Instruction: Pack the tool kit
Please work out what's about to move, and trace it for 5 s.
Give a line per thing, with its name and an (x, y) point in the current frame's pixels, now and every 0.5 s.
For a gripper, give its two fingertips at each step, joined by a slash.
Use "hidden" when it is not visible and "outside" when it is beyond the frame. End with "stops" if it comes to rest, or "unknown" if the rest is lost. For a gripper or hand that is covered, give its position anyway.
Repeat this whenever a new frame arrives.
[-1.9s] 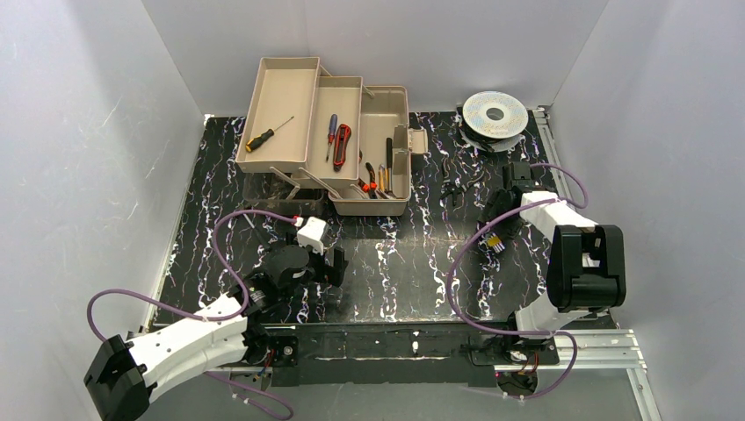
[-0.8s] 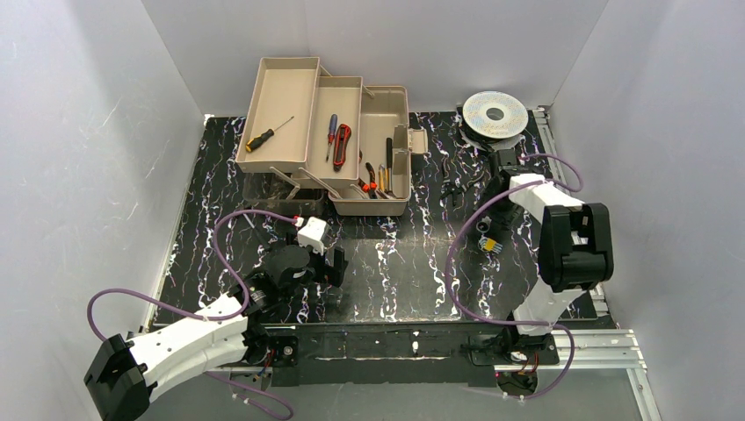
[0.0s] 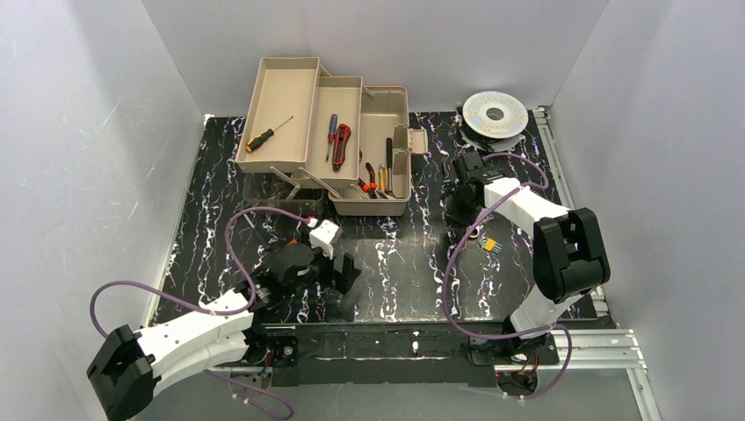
hex key set in yellow holder: (490, 245) (490, 245) (490, 245) (490, 245) (489, 243) (489, 242) hidden (314, 143) stops
robot's left gripper: (336, 253)/(361, 270) (347, 252)/(371, 272) (346, 257)/(369, 277) (346, 256)/(369, 277) (345, 256)/(368, 276) (345, 256)/(368, 276) (327, 249)/(354, 265) (277, 233)/(310, 239) (263, 242)/(297, 245) (279, 253)/(315, 251) (289, 259)/(321, 261)
robot's right gripper: (451, 224)/(454, 226) (479, 223)/(504, 239) (481, 239)/(505, 257) (484, 236)/(505, 252) (480, 239)/(498, 252) (474, 218)/(493, 231) (404, 152)/(424, 160) (323, 131)/(343, 130) (331, 143)/(357, 137) (382, 201)/(407, 194) (413, 236)/(436, 230)

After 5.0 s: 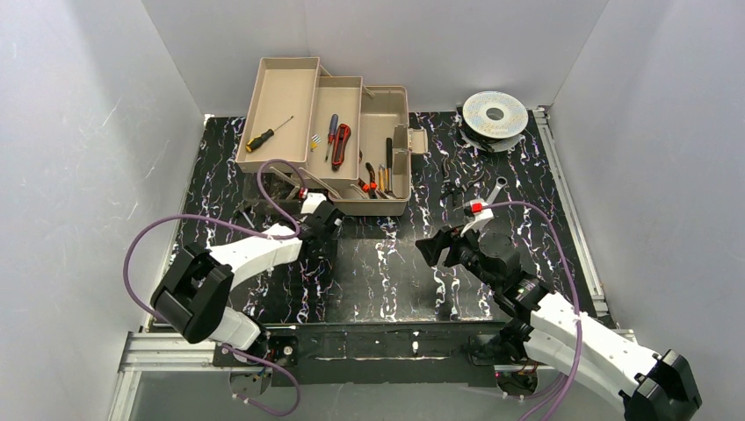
robot's left gripper: (291, 249)/(323, 251) (287, 250)/(318, 245) (291, 247)/(315, 241) (297, 252)/(314, 247) (289, 253)/(319, 246) (292, 240)/(319, 238) (299, 237)/(313, 235) (304, 233)/(319, 232) (293, 171)/(310, 170) (277, 138)/(294, 137) (274, 136)/(307, 131)

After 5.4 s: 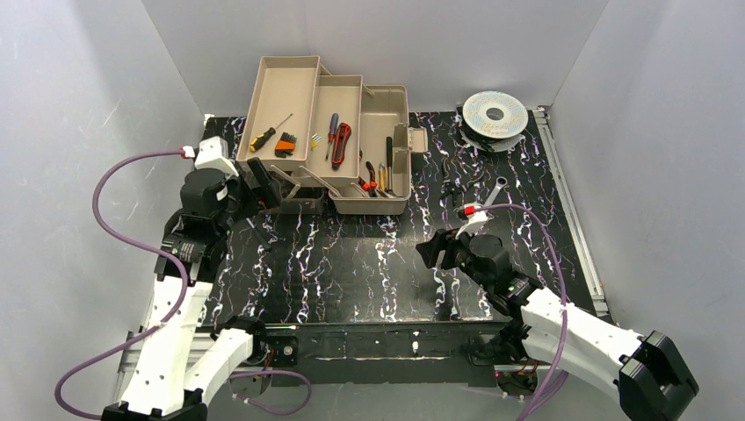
small claw hammer with black grip: (255, 228) hidden hidden hidden (254, 228) (243, 235) (234, 182) (257, 127) (272, 107) (277, 107) (279, 111)
robot's left gripper: (243, 191)/(278, 181) (248, 229)/(279, 213) (254, 259)/(277, 239) (250, 251)/(265, 234) (253, 239)/(253, 239) (233, 242)/(234, 240) (239, 169)/(240, 168) (265, 119)/(266, 118) (276, 103)/(276, 102) (271, 107)/(296, 94) (266, 99)/(294, 84)

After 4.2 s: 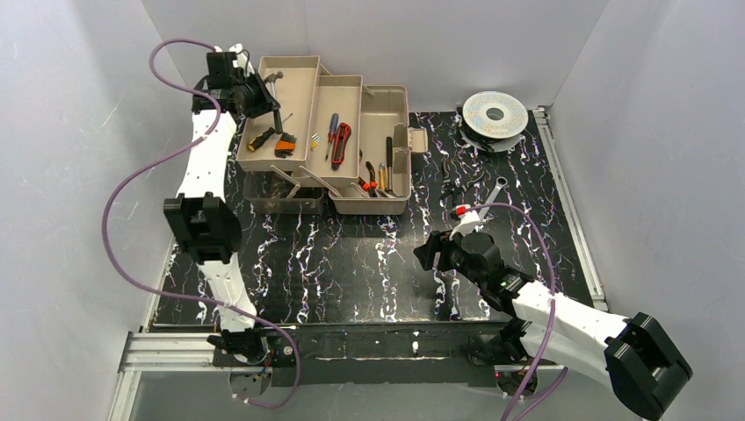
small claw hammer with black grip: (276, 104) (278, 108) (279, 112) (279, 113) (279, 113) (279, 113) (279, 113) (279, 113) (280, 114) (289, 120) (290, 120)
robot's left gripper: (276, 104)/(277, 104) (271, 107)/(296, 94) (268, 100)/(297, 85) (328, 170)/(361, 172) (323, 231)/(355, 238) (277, 249)/(300, 234) (267, 240)/(274, 216) (241, 233)/(246, 206) (243, 226)/(244, 198) (254, 213)/(255, 188) (260, 203)/(257, 179)
robot's right gripper: (415, 249)/(437, 245) (415, 250)/(436, 246) (415, 250)/(436, 246) (414, 248)/(435, 244) (415, 247)/(437, 243) (419, 241)/(441, 239) (409, 172)/(433, 176) (409, 187)/(424, 190) (416, 188)/(416, 188) (426, 193)/(426, 193) (426, 193)/(426, 193)

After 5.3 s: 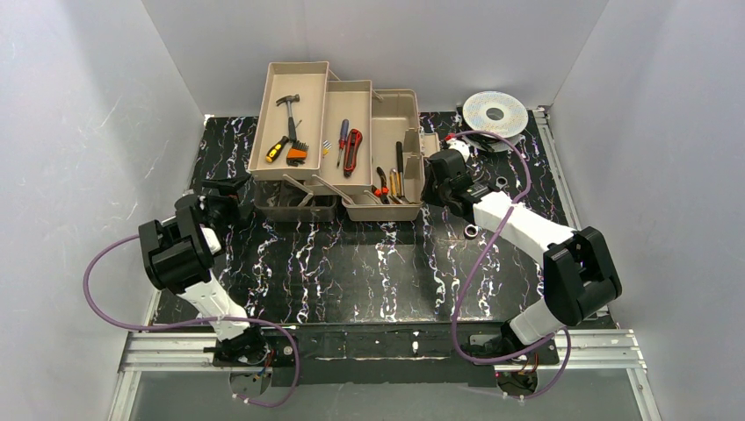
beige cantilever toolbox with translucent lid: (339, 147) (339, 147) (339, 147) (340, 146) (343, 144) (345, 139) (354, 133) (368, 135) (383, 138) (385, 142) (385, 144)
black hex key set in orange holder: (297, 153) (297, 153) (297, 153) (299, 152) (316, 149) (341, 144) (365, 150) (370, 157) (377, 163) hidden hidden
small claw hammer with black grip: (290, 120) (290, 120) (290, 119) (292, 118) (306, 115) (331, 109) (352, 114) hidden hidden hidden hidden
robot's left gripper: (255, 201)/(250, 177) (252, 198)/(252, 198) (272, 183)/(272, 183) (270, 161)/(270, 161) (272, 155)/(272, 155) (286, 121)/(286, 121) (358, 108)/(358, 108) (409, 110)/(409, 110) (461, 142)/(461, 141) (377, 121)/(406, 123) (345, 163)/(373, 158)
robot's right gripper: (426, 193)/(426, 193) (426, 192)/(426, 192) (426, 193)/(426, 193) (425, 193)/(425, 193) (428, 192)/(428, 192) (428, 192)/(428, 192) (428, 191)/(428, 191) (429, 183)/(441, 187) (459, 174)/(477, 183) (439, 171)/(459, 182) (408, 153)/(427, 161)

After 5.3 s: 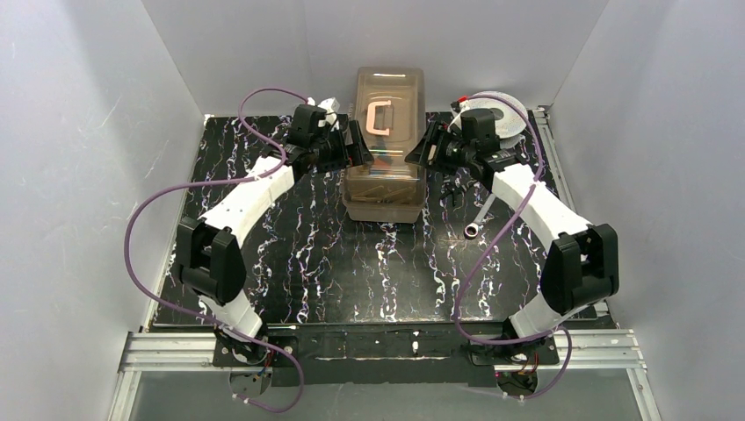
beige cantilever toolbox with translucent lid: (385, 144) (377, 157) stops
robot's left gripper: (347, 164)/(374, 160) (327, 197)/(353, 195) (309, 170)/(338, 165) (334, 149)/(360, 140) (344, 141)/(369, 134) stops
robot's right gripper: (405, 158)/(424, 165) (389, 179)/(409, 184) (455, 160)/(470, 174) (457, 181)/(458, 182) (417, 170)/(417, 170) (417, 169)/(417, 169) (420, 172)/(420, 172) (418, 172)/(418, 172) (415, 168)/(415, 168) stops

